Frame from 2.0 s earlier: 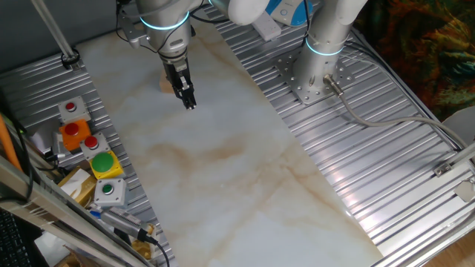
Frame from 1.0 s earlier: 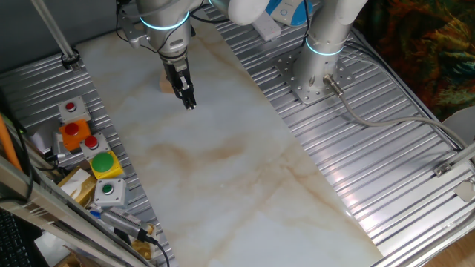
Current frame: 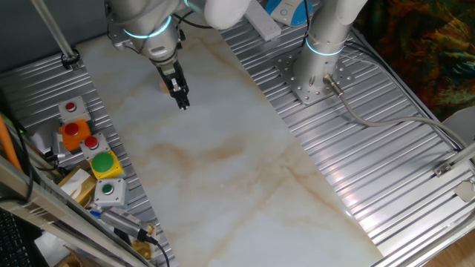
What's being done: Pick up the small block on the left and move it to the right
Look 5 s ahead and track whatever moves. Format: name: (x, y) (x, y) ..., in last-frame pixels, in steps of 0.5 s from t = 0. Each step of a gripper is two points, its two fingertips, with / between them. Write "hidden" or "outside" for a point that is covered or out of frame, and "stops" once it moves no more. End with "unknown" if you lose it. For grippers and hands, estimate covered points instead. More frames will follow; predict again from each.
gripper: (186, 104)/(178, 77) (188, 96)/(176, 70) (196, 90)/(174, 71) (198, 86)/(172, 74) (192, 81)/(169, 70) (187, 80)/(169, 65) (182, 82)/(171, 63) (181, 82)/(172, 62) (177, 78)/(169, 59) (165, 74)/(160, 56) (157, 61)/(152, 40)

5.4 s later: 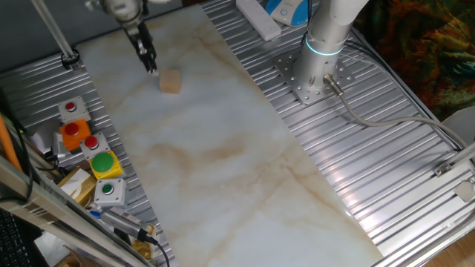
small wooden block: (170, 82) (170, 82) (170, 82) (170, 82) (171, 82) (171, 82) (171, 83) (171, 84) (172, 88) (172, 91) (183, 116)
gripper: (156, 74)/(152, 51) (150, 85)/(146, 61) (153, 83)/(150, 60) (162, 86)/(158, 65) (164, 89)/(160, 67) (166, 91)/(163, 70) (171, 91)/(167, 71) (170, 88)/(168, 74) (170, 89)/(167, 76) (174, 99)/(170, 86) (187, 121)/(180, 107)

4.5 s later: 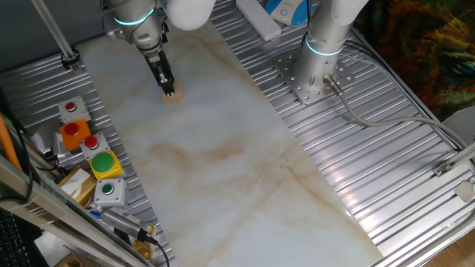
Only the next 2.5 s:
small wooden block: (172, 91) (183, 116) (193, 142) (202, 162) (202, 169) (202, 170)
gripper: (173, 96)/(169, 83) (183, 116)/(178, 102) (200, 142)/(192, 129) (206, 164)/(196, 150) (204, 167)/(195, 153) (205, 171)/(191, 151)

